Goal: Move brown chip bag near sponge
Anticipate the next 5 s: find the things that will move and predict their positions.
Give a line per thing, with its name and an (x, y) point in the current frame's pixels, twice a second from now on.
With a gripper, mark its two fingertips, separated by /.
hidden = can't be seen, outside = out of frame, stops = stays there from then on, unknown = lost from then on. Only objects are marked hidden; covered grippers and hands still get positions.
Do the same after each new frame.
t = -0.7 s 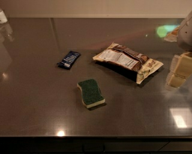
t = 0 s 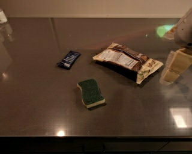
brown chip bag: (128, 62) (128, 62) (128, 62) (128, 62) (128, 61) (128, 60) (127, 57) (125, 57) (124, 56) (116, 59) (108, 62)
robot gripper: (163, 83)/(164, 36) (151, 79)/(157, 37) (138, 75)/(149, 39) (129, 75)/(142, 45) (126, 75)/(138, 49) (125, 73)/(135, 53) (127, 67)/(131, 59) (127, 63)/(129, 57) (126, 58)/(128, 54) (120, 58)/(122, 54) (115, 60)/(117, 56)

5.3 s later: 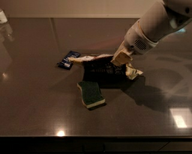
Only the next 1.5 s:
brown chip bag: (106, 66) (105, 69) (106, 74) (107, 78)
robot gripper: (113, 63)/(115, 59) (111, 67)/(113, 63) (110, 77)/(116, 57) (110, 85)/(119, 49)

